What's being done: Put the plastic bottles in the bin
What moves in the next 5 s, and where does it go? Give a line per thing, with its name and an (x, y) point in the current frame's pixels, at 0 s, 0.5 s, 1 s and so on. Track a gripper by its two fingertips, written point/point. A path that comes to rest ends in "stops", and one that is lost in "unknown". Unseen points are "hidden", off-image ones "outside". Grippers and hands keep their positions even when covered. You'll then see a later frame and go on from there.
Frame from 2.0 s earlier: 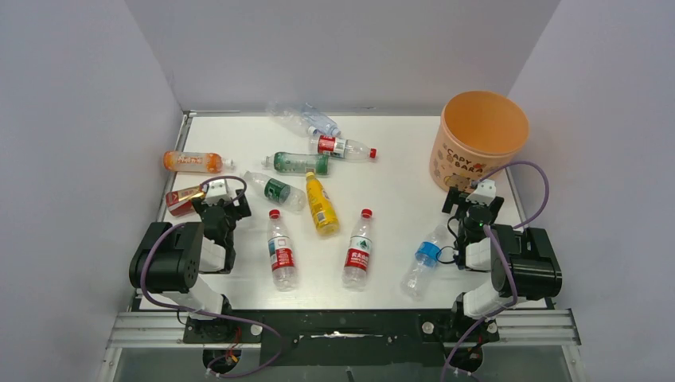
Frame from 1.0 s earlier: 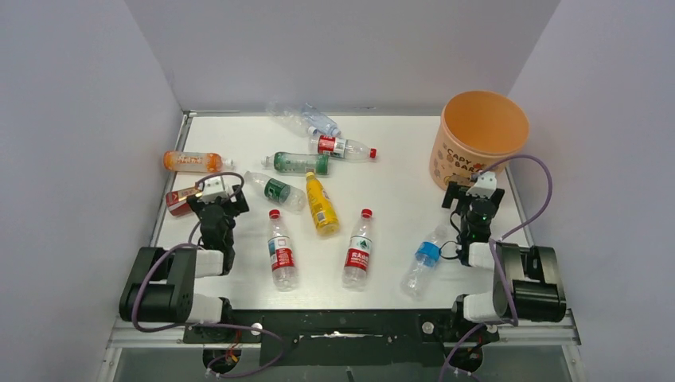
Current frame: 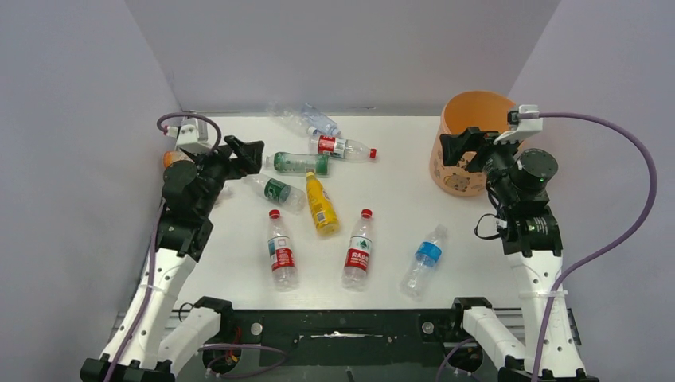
clear bottle with red label: (359, 251) (359, 251) (359, 251) (359, 251) (359, 251) (358, 251) (356, 251) (365, 231) (433, 147) (488, 98) (505, 96)
robot's left gripper: (233, 145)/(260, 142) (242, 167)/(267, 161) (260, 174)/(284, 169) (271, 194)/(293, 186) (278, 207)/(300, 200) (287, 217)/(308, 210) (286, 216)/(308, 210) (286, 216)/(308, 210) (290, 216)/(312, 209) stops
robot's right gripper: (443, 135)/(476, 134) (426, 161)/(453, 167) (408, 174)/(433, 178) (369, 187)/(396, 188) (347, 232)/(377, 230) (350, 241)/(380, 240) (348, 240)/(368, 239) (355, 221)/(369, 220) (416, 130)/(432, 132) (507, 74)/(524, 81) (511, 81)/(526, 88)

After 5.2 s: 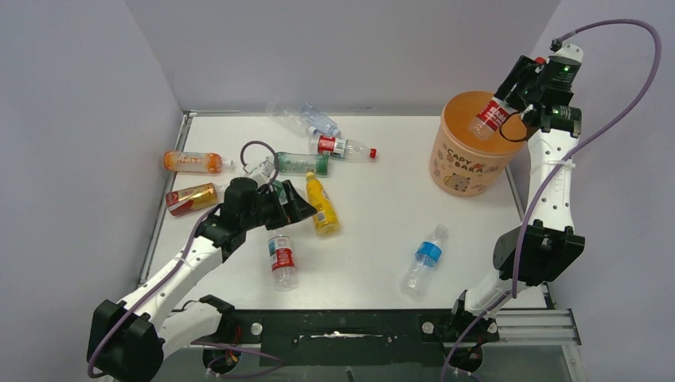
clear bottle with red label: (503, 102) (477, 141) hidden (476, 142) stops
clear bottle with blue label: (425, 262) (425, 262) (425, 262) (425, 262) (425, 262) (425, 262) (424, 261) (421, 260) (417, 258) (411, 254) (407, 253)
robot's left gripper: (294, 216)/(315, 210) (295, 217)/(316, 211) (297, 218)/(318, 213) (302, 222)/(323, 217) (307, 223)/(329, 218) (309, 225)/(331, 221) (308, 231)/(331, 222) (314, 230)/(337, 220) (314, 229)/(336, 220) (314, 226)/(336, 220) (316, 222)/(337, 219)
robot's right gripper: (502, 88)/(523, 97) (496, 88)/(524, 101) (447, 138)/(479, 147) (426, 209)/(457, 218) (417, 231)/(446, 242) (413, 243)/(441, 255) (410, 241)/(437, 255) (408, 237)/(435, 251) (406, 238)/(434, 251) (401, 239)/(429, 251) (397, 247)/(425, 256)

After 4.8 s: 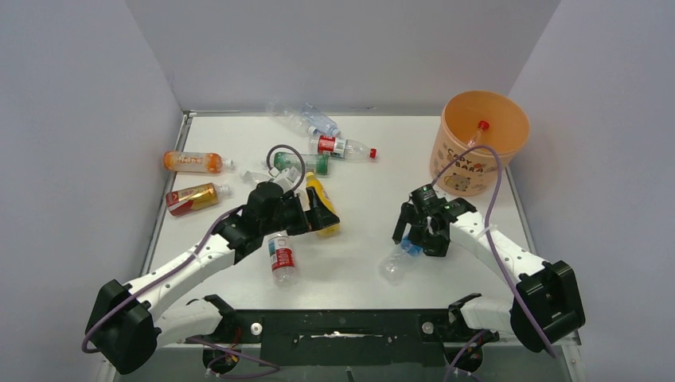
clear bottle with blue label: (407, 252) (408, 253) (407, 254) (406, 253) (400, 247) (399, 187) (455, 116) (491, 103) (469, 126) hidden hidden
yellow bottle: (322, 205) (322, 205) (322, 205) (322, 205) (322, 205) (322, 205) (322, 205) (322, 205) (322, 205) (323, 205) (344, 203)
robot's left gripper: (316, 224)/(338, 219) (316, 222)/(337, 220) (316, 223)/(336, 221) (316, 223)/(336, 221) (315, 222)/(334, 221) (315, 223)/(335, 221) (316, 224)/(338, 221) (315, 222)/(339, 218) (313, 223)/(338, 220) (317, 223)/(333, 221) (331, 227)/(347, 227)
robot's right gripper: (398, 243)/(426, 253) (396, 248)/(423, 255) (395, 258)/(421, 262) (398, 268)/(415, 269) (396, 262)/(403, 261) (395, 196)/(403, 197) (450, 128)/(458, 131) (485, 113)/(491, 117) (477, 104)/(495, 115) (435, 129)/(456, 136) (402, 159)/(422, 164)

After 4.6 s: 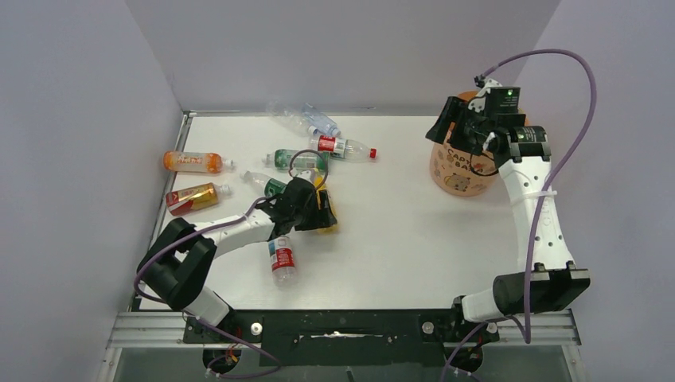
yellow bottle: (324, 205) (349, 203) (371, 201) (381, 199) (380, 198) (423, 156) (464, 117) (483, 107) (483, 117) (467, 136) (468, 136)
robot's left gripper: (318, 223)/(333, 221) (335, 227)/(351, 228) (358, 228)/(372, 233) (363, 224)/(377, 231) (359, 221)/(378, 230) (330, 209)/(358, 218) (290, 223)/(320, 222) (281, 228)/(311, 226) (278, 233)/(308, 231) (274, 240)/(304, 236) (272, 246)/(301, 241)
robot's right gripper: (428, 136)/(448, 142) (398, 160)/(417, 165) (373, 163)/(397, 168) (367, 176)/(391, 180) (373, 177)/(383, 179) (418, 122)/(430, 125) (483, 86)/(495, 92) (504, 77)/(517, 85) (501, 83)/(520, 97) (486, 93)/(512, 110) (435, 122)/(464, 134)

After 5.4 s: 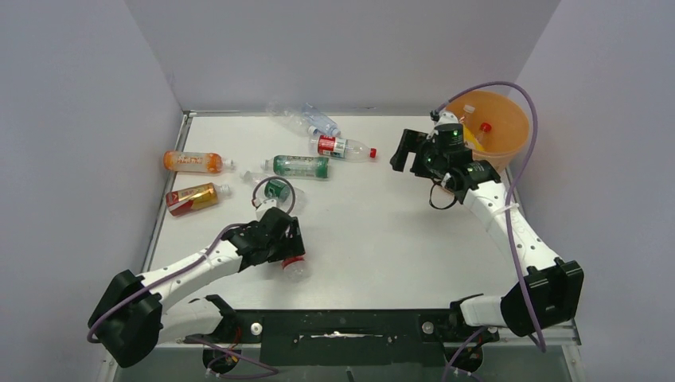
clear bottle with red label: (288, 246) (299, 243) (322, 235) (339, 231) (351, 224) (374, 191) (426, 137) (490, 106) (498, 129) stops
robot's left gripper: (273, 255)/(301, 249) (291, 256)/(307, 253) (321, 245)/(336, 246) (339, 239)/(353, 243) (341, 233)/(357, 238) (333, 223)/(357, 230) (322, 224)/(347, 230) (315, 226)/(340, 232) (307, 227)/(333, 230) (288, 218)/(315, 214) (276, 205)/(301, 195)
robot's right gripper: (393, 161)/(422, 166) (381, 174)/(409, 178) (359, 182)/(380, 185) (338, 198)/(357, 199) (337, 208)/(348, 207) (362, 176)/(374, 177) (438, 101)/(455, 106) (500, 78)/(519, 87) (506, 87)/(536, 101) (500, 85)/(533, 99) (444, 116)/(477, 124)

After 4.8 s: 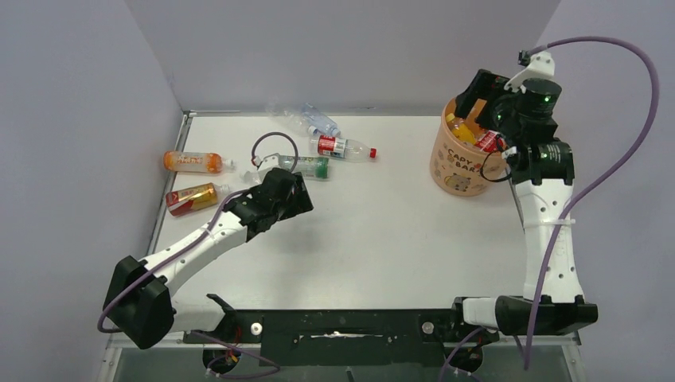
clear bottle with dark green label: (276, 191) hidden hidden hidden hidden (358, 198) (371, 199) (375, 197) (411, 150) (453, 110) (479, 110)
robot's left gripper: (281, 209)/(307, 201) (280, 203)/(302, 189) (286, 205)/(304, 187) (290, 212)/(301, 199) (317, 225)/(333, 220) (351, 225)/(367, 229) (361, 226)/(375, 234) (363, 224)/(377, 233) (352, 212)/(374, 224) (330, 207)/(352, 214) (302, 192)/(325, 189)
robot's right gripper: (460, 98)/(494, 107) (423, 135)/(455, 140) (418, 149)/(449, 153) (415, 152)/(445, 156) (405, 156)/(433, 159) (385, 160)/(405, 164) (368, 171)/(385, 173) (361, 182)/(374, 183) (372, 157)/(384, 158) (452, 89)/(469, 94) (489, 88)/(507, 97)

